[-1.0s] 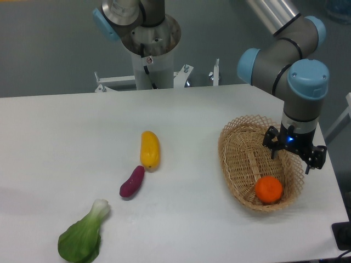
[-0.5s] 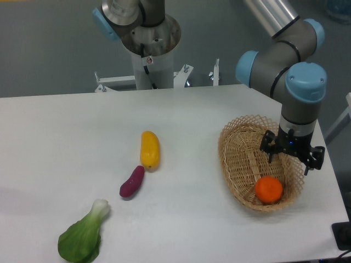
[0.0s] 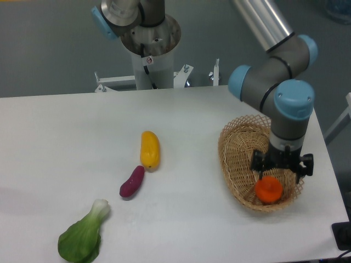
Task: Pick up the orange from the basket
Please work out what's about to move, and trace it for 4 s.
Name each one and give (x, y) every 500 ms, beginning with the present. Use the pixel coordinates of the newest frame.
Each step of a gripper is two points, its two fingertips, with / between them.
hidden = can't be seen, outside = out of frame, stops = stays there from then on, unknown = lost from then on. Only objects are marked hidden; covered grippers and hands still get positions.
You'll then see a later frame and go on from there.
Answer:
orange: (269, 190) (269, 190) (269, 190) (269, 190) (268, 190) (270, 189) (281, 184) (273, 167) (264, 151)
gripper: (297, 179)/(263, 176) (291, 188)/(258, 188) (288, 187)/(257, 189) (285, 188)/(254, 191) (282, 189)/(253, 192) (278, 191)/(259, 193) (290, 188)/(270, 188) (294, 174)/(272, 172) (273, 152)/(253, 146)

